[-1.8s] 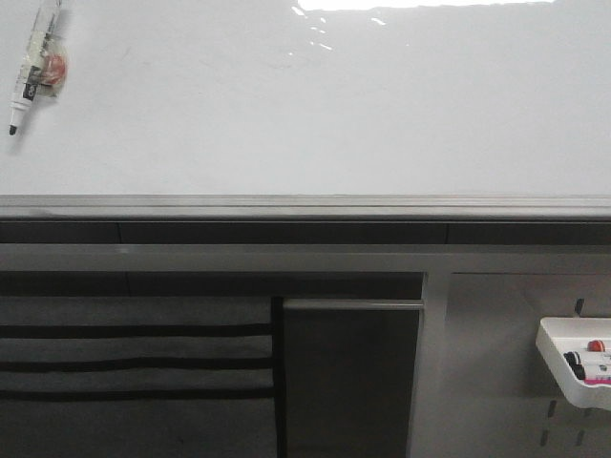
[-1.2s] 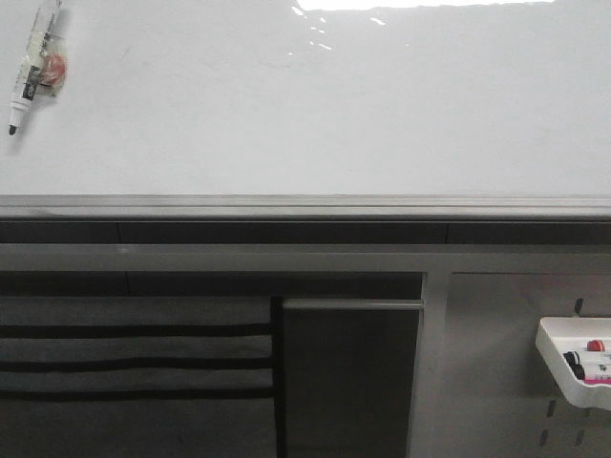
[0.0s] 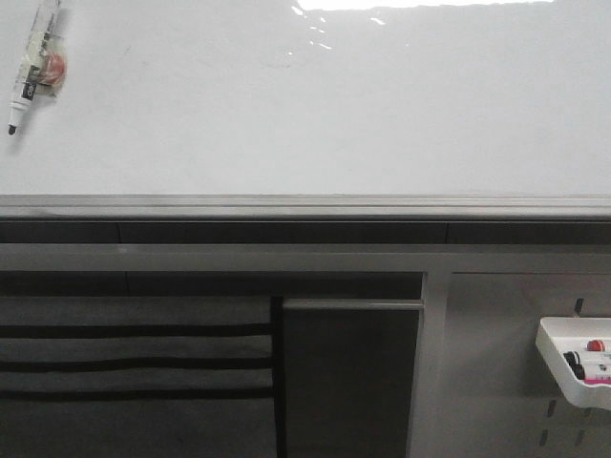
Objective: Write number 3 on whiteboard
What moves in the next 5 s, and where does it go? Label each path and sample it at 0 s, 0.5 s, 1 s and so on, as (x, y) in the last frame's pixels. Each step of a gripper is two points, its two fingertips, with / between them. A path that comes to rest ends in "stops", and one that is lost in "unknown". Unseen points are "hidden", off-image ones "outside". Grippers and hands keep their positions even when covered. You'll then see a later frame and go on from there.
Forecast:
left gripper: outside outside outside outside outside outside (18, 82)/(2, 46) (41, 100)/(29, 60) (47, 102)/(59, 74) (34, 92)/(48, 67) (13, 43)/(30, 32)

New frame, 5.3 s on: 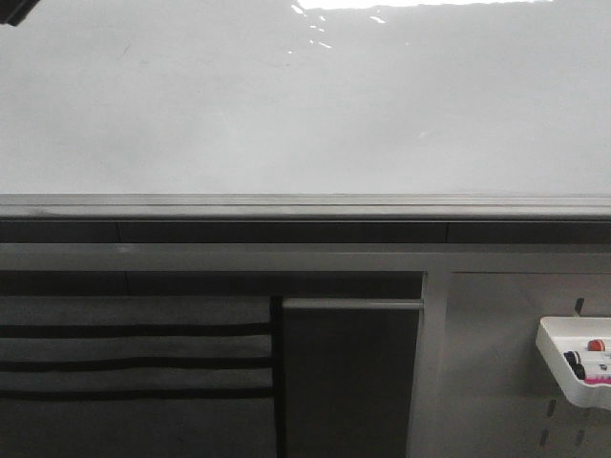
whiteboard marker with taped red magnet: hidden hidden hidden hidden (54, 2) (85, 4) (212, 9) (371, 16) (544, 27) (425, 52) (364, 44)
left gripper: (2, 17)/(21, 14) (40, 24)/(82, 25) (32, 34)/(76, 33) (36, 37)/(77, 36) (45, 40)/(82, 38) (51, 42)/(85, 39) outside outside outside outside outside
right gripper: outside outside outside outside outside outside outside outside (574, 4)/(594, 12) (430, 23)/(460, 32) (372, 17)/(396, 27)

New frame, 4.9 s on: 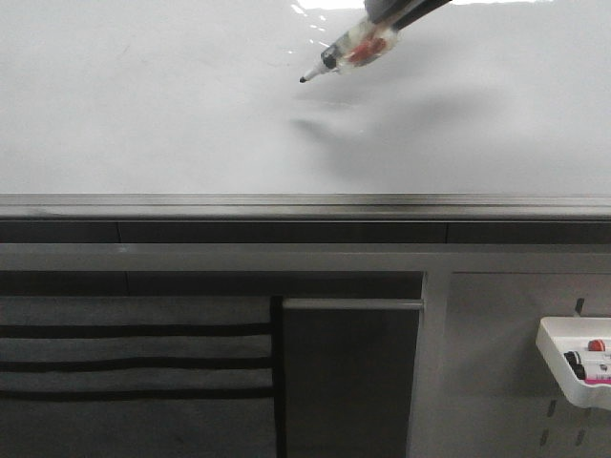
whiteboard marker with taped red magnet: (362, 43) (373, 47) (369, 98) (388, 98) (407, 98) (435, 81) (477, 41) (494, 25) (495, 27) (460, 31) (151, 46)
left gripper: outside outside outside outside outside outside (367, 120)/(355, 76) (416, 113)/(401, 67) (411, 103)/(401, 73) (377, 102)/(368, 73) (132, 99)/(141, 51)
right gripper: (370, 15)/(395, 26) (377, 22)/(401, 32) (372, 73)/(396, 82) (395, 68)/(421, 77) (418, 62)/(445, 72) (432, 59)/(460, 69) outside outside outside outside outside

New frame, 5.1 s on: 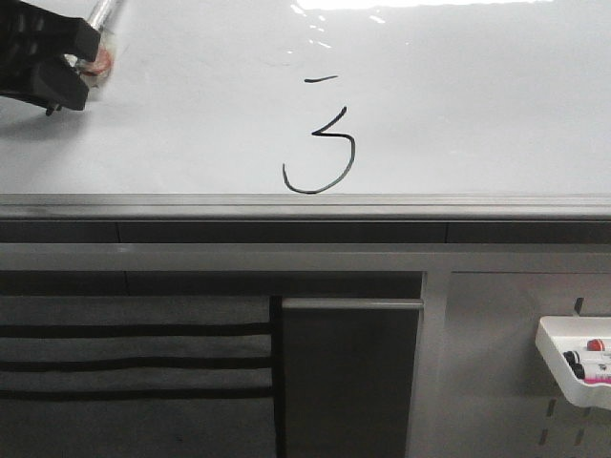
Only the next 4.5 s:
left gripper: (83, 98)/(95, 47) (89, 114)/(104, 68) (32, 13)/(40, 0) outside outside outside outside outside outside outside

